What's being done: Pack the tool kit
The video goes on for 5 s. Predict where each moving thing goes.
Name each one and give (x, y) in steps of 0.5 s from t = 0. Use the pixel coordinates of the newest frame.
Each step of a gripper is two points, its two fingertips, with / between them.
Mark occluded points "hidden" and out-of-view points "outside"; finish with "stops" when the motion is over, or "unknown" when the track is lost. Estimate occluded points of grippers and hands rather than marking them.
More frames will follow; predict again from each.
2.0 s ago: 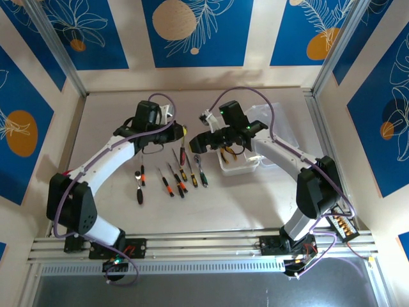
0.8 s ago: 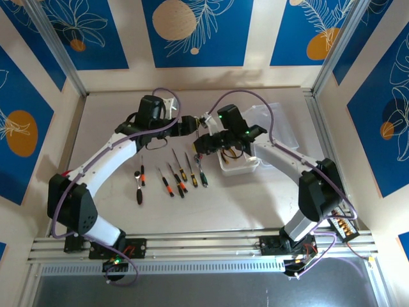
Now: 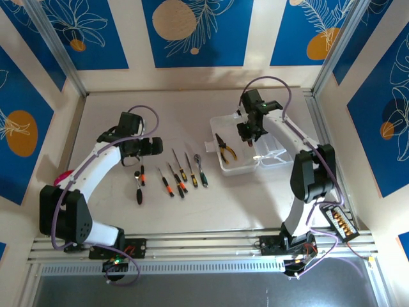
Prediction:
orange and black screwdriver: (166, 182) (166, 182) (166, 182) (166, 182) (165, 183) (165, 183) (157, 186) (161, 183) (171, 171) (190, 145) (211, 131)
robot's left gripper: (136, 150)/(158, 148) (136, 150)/(158, 148) (135, 150)/(158, 147) (141, 154)/(162, 151) (152, 171)/(166, 170) (157, 178)/(168, 178) (159, 177)/(161, 177) (160, 177)/(160, 177) (172, 159)/(172, 159) (193, 131)/(193, 131) (200, 121)/(200, 121)
robot's right gripper: (247, 137)/(249, 136) (252, 137)/(255, 135) (247, 137)/(258, 131) (234, 133)/(256, 124) (229, 140)/(250, 133) (226, 140)/(248, 133) (226, 141)/(248, 134) (226, 141)/(248, 135) (223, 140)/(243, 135) (203, 145)/(217, 140) (196, 142)/(204, 139)

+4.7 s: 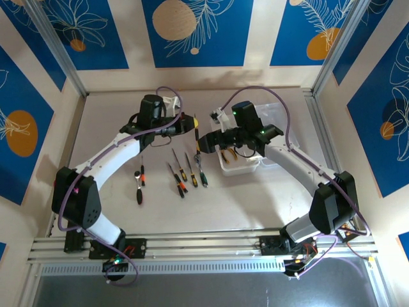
orange and black screwdriver: (197, 134) (220, 129) (244, 124) (263, 121) (267, 126) (271, 130) stops
file with black and yellow handle: (180, 165) (180, 165) (180, 165) (180, 165) (180, 165) (180, 165) (180, 165) (180, 165) (181, 164) (184, 160) (194, 146)
flat file with black and yellow handle: (176, 180) (176, 180) (176, 180) (176, 180) (176, 180) (176, 180) (176, 180) (176, 180) (170, 182) (162, 184) (162, 184)
orange and black screwdriver: (178, 178) (178, 178) (178, 178) (178, 178) (178, 178) (178, 178) (178, 178) (178, 178) (172, 180) (166, 182) (166, 182)
robot's left gripper: (197, 124)/(197, 124) (200, 122)/(200, 122) (180, 127)/(196, 125) (147, 142)/(169, 142) (147, 151)/(168, 150) (160, 153)/(181, 156) (173, 163)/(187, 165) (177, 166)/(185, 167) (182, 165)/(182, 165) (184, 164)/(184, 164) (190, 146)/(190, 146)
robot's right gripper: (198, 145)/(211, 139) (196, 138)/(198, 137) (207, 135)/(207, 135) (268, 128)/(269, 128) (271, 133)/(275, 132) (260, 129)/(277, 125) (247, 134)/(267, 130) (245, 135)/(265, 131) (244, 135)/(264, 131) (243, 136)/(263, 133) (234, 135)/(254, 132)

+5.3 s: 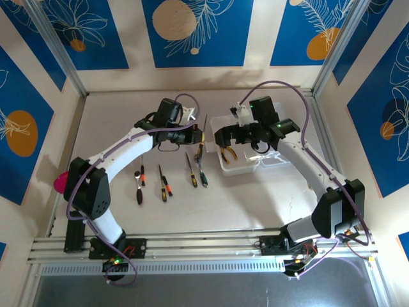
file with black and yellow handle: (203, 137) (213, 125) (219, 123) hidden (283, 129) (285, 129) hidden hidden hidden hidden hidden
small orange and black screwdriver: (142, 171) (142, 171) (142, 171) (142, 171) (142, 171) (142, 171) (142, 171) (142, 171) (140, 171) (141, 170) (139, 162)
robot's left gripper: (202, 138)/(202, 138) (213, 127)/(213, 127) (210, 129)/(214, 128) (153, 134)/(173, 132) (143, 151)/(164, 150) (143, 152)/(164, 150) (135, 163)/(155, 162) (129, 171)/(143, 170) (130, 175)/(138, 174) (131, 176)/(140, 175) (136, 177)/(140, 176)
robot's right gripper: (217, 139)/(235, 134) (203, 143)/(215, 139) (213, 139)/(213, 139) (274, 124)/(275, 124) (289, 136)/(290, 136) (286, 133)/(296, 131) (252, 132)/(276, 126) (244, 138)/(267, 134) (241, 139)/(264, 135) stops

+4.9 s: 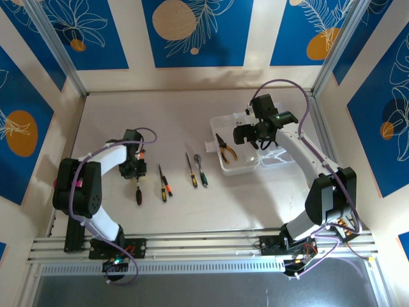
ratchet wrench with thick black and red handle: (138, 189) (139, 189) (161, 163) (184, 138) (194, 134) (199, 134) (247, 133) (246, 142) (246, 146) (247, 143) (250, 136)
robot's left gripper: (135, 177)/(141, 176) (137, 177)/(141, 176) (149, 144)/(153, 143) (182, 123)/(185, 122) (193, 118)/(196, 117) (185, 119)/(198, 117) (135, 136)/(158, 135) (137, 146)/(159, 144) (139, 145)/(161, 144) stops
robot's right gripper: (240, 138)/(263, 134) (239, 138)/(262, 134) (231, 138)/(253, 134) (201, 138)/(216, 132) (190, 144)/(200, 142) (197, 142)/(198, 142) (245, 141)/(247, 141) (249, 155)/(251, 154) (247, 155)/(249, 155) (248, 153)/(250, 153) (253, 147)/(255, 146)

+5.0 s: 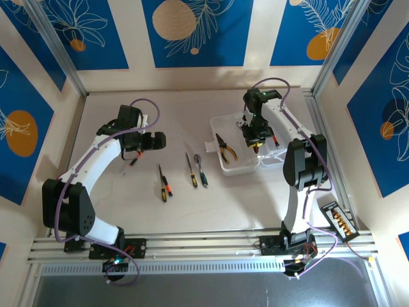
small orange and black screwdriver: (134, 162) (134, 162) (134, 162) (134, 162) (134, 162) (134, 162) (135, 162) (141, 158) (177, 151) (196, 152) (199, 153)
robot's left gripper: (141, 145)/(162, 143) (141, 147)/(162, 145) (142, 147)/(163, 145) (142, 149)/(163, 147) (132, 161)/(154, 159) (123, 159)/(140, 159) (133, 162)/(138, 161) (140, 160)/(140, 160) (178, 143)/(178, 143) (198, 151)/(198, 151) (199, 153)/(199, 153)
robot's right gripper: (253, 146)/(255, 146) (253, 144)/(258, 142) (249, 143)/(260, 140) (245, 144)/(255, 141) (225, 146)/(245, 139) (223, 147)/(243, 140) (223, 146)/(243, 140) (226, 144)/(246, 138) (216, 138)/(233, 136) (207, 137)/(218, 137) (202, 141)/(209, 141)

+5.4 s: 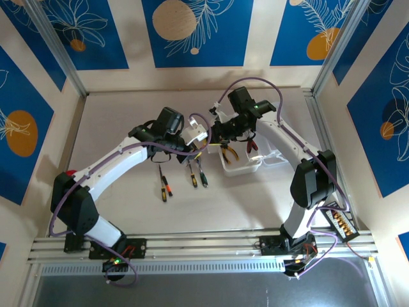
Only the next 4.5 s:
small orange and black screwdriver: (199, 152) (224, 143) (271, 126) (289, 128) (283, 128) (275, 128) (270, 129) (268, 129) (268, 129) hidden
robot's left gripper: (199, 153)/(199, 153) (191, 143)/(202, 157) (164, 135)/(184, 145) (164, 140)/(184, 148) (165, 141)/(185, 149) (166, 141)/(185, 149) (166, 141)/(185, 149) (166, 142)/(185, 150) (162, 161)/(182, 165) (151, 181)/(167, 182)
robot's right gripper: (204, 144)/(206, 144) (211, 142)/(213, 142) (269, 123)/(271, 123) (284, 117)/(287, 118) (276, 112)/(279, 112) (269, 114)/(272, 115) (268, 129)/(270, 129) (268, 133)/(278, 134) (239, 132)/(262, 128) (229, 141)/(250, 137)

